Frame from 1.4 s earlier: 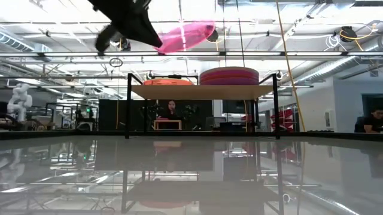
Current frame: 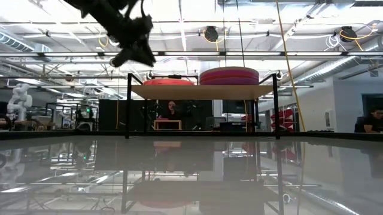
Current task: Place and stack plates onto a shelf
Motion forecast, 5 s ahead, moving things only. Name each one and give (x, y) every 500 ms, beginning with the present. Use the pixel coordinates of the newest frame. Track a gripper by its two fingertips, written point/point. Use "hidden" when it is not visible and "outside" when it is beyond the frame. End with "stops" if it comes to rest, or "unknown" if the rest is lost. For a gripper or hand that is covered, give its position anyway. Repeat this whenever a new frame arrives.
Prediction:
robot's left gripper: (156, 63)/(153, 68) outside outside (78, 11)/(78, 10) (89, 16)/(89, 16) (91, 24)/(91, 24) stops
robot's right gripper: outside outside outside/(283, 2) (296, 13)/(296, 13) (298, 42)/(298, 42) (297, 48)/(297, 48) stops

